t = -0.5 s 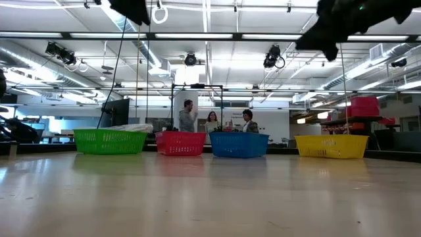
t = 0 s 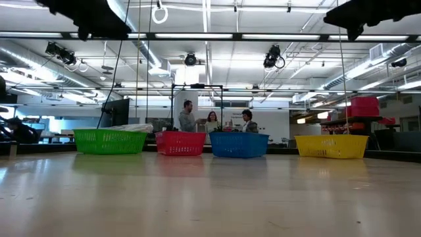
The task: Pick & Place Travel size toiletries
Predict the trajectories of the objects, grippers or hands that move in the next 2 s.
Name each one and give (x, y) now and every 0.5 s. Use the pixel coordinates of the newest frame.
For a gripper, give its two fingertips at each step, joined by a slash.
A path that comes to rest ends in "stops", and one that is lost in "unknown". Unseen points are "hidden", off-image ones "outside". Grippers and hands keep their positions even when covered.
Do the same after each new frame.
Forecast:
robot's left gripper: (126, 37)/(130, 33) (106, 17)/(103, 10) (112, 37)/(108, 31) (113, 44)/(109, 38) (115, 48)/(112, 42)
robot's right gripper: (324, 18)/(322, 22) (356, 1)/(351, 5) (346, 21)/(342, 26) (340, 37)/(335, 41) (335, 45)/(331, 49)

